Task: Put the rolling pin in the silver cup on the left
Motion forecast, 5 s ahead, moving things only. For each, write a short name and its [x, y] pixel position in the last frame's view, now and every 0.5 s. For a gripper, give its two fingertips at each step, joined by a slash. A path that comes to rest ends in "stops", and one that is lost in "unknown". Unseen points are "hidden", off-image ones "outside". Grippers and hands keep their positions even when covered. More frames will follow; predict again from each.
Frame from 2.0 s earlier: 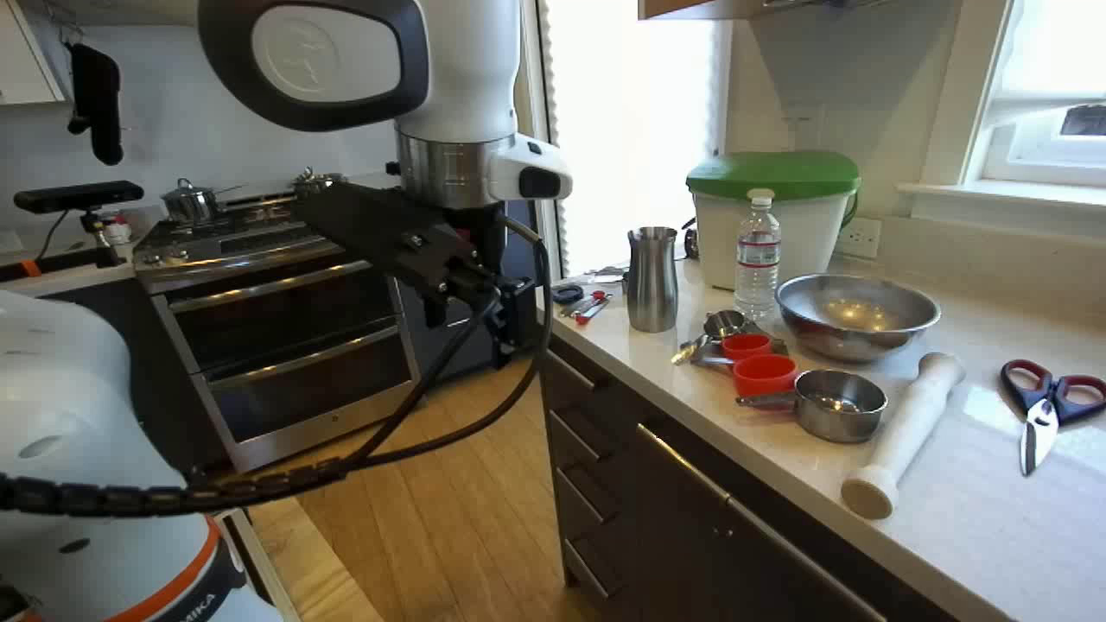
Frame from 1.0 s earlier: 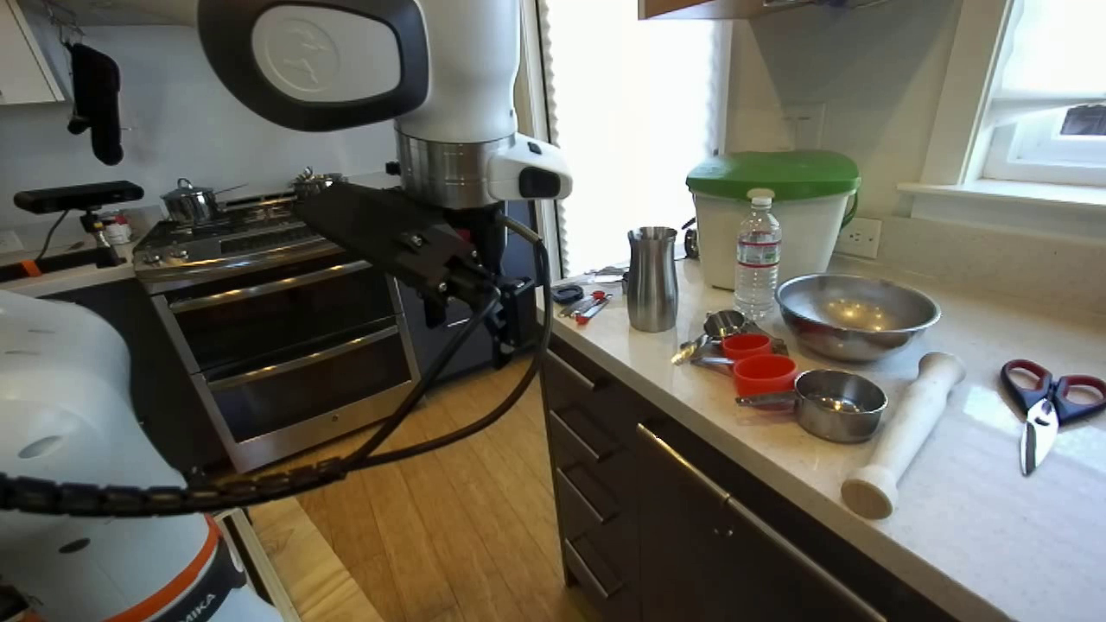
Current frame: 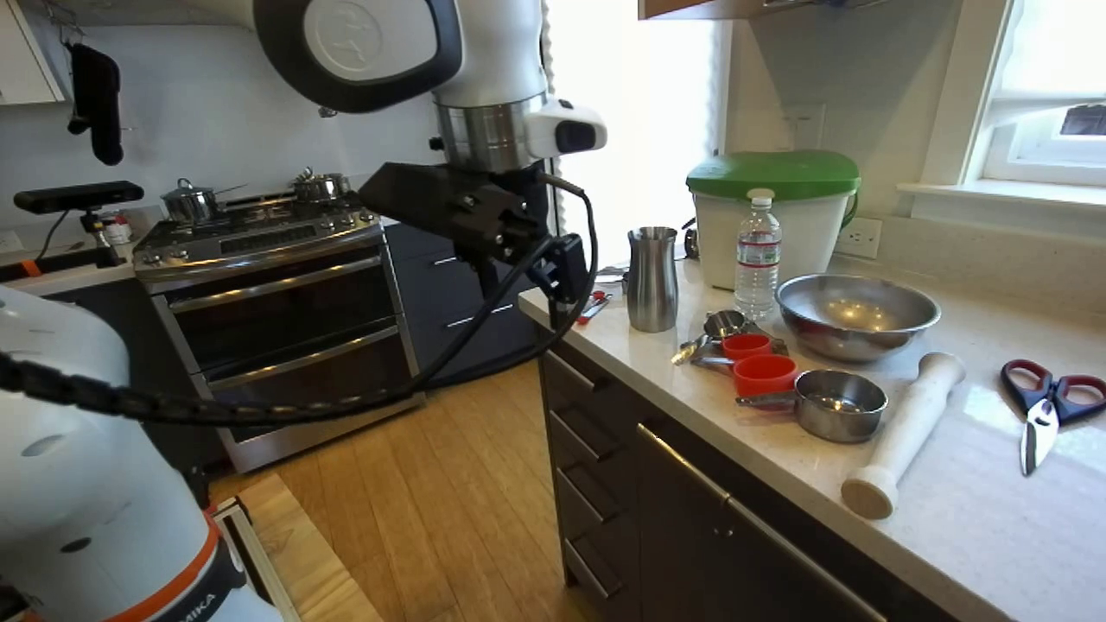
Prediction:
wooden rolling pin: [905, 432] [905, 432] [905, 432] [905, 432] [905, 432] [905, 432] [905, 432] [905, 432] [905, 432] [905, 434] [944, 427]
gripper: [559, 326]/[495, 301] [669, 357]/[600, 333] [788, 381]/[708, 351] [848, 357]/[765, 330] [849, 354]/[766, 326] [893, 351]/[813, 322] [966, 387]/[876, 356] [987, 392]/[892, 364] [966, 404]/[894, 382] [947, 408]/[906, 396] [997, 403]/[950, 388]

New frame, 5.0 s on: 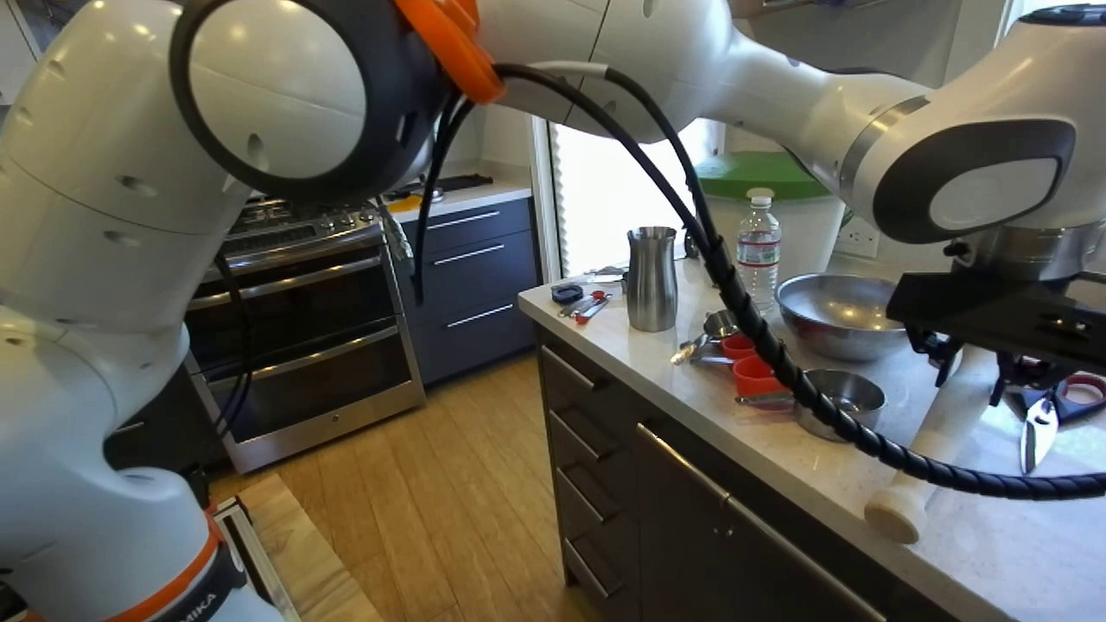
wooden rolling pin: [944, 427] [1007, 380] [1057, 331] [1045, 297] [962, 217] [832, 134] [723, 90] [675, 77] [679, 83] [642, 74] [631, 66]
gripper: [997, 403]/[950, 388] [1089, 333]/[1031, 317] outside outside/[1102, 199] [1078, 125]/[1014, 109] [911, 21]/[859, 7] outside outside outside outside outside

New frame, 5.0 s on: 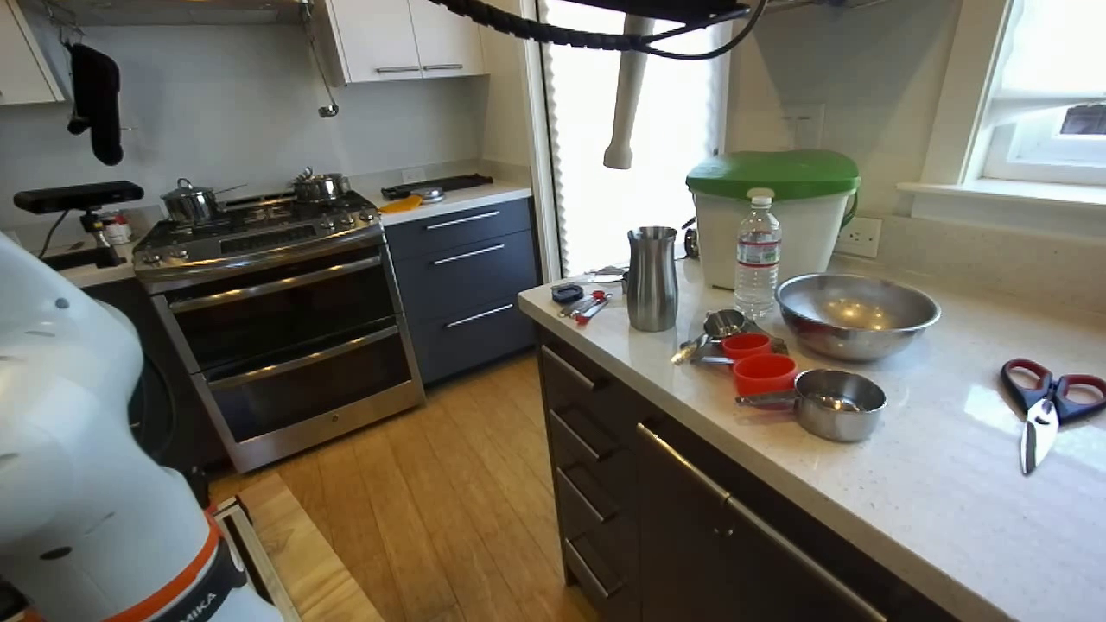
wooden rolling pin: [631, 66] [621, 76] [636, 106] [644, 122] [645, 132] [645, 138] [644, 148] [642, 170] [646, 206] [650, 226] [653, 234]
gripper: outside outside [655, 29]/[627, 30] [659, 46]/[632, 48] [656, 59]/[630, 62] [656, 63]/[629, 66] [656, 74]/[630, 77] [653, 96]/[628, 98] [658, 143]/[634, 144] [663, 173]/[639, 173] [663, 181]/[640, 180]

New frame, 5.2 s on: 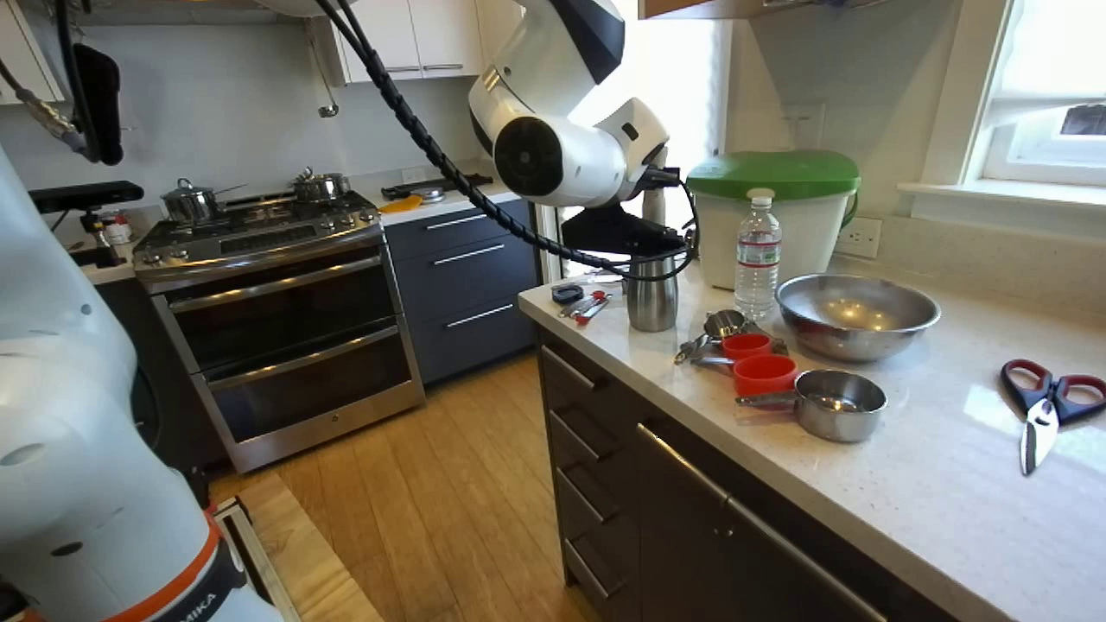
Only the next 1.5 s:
gripper: [663, 182]/[639, 182] [677, 183]/[626, 182] [697, 187]/[640, 187] [680, 218]/[619, 215]

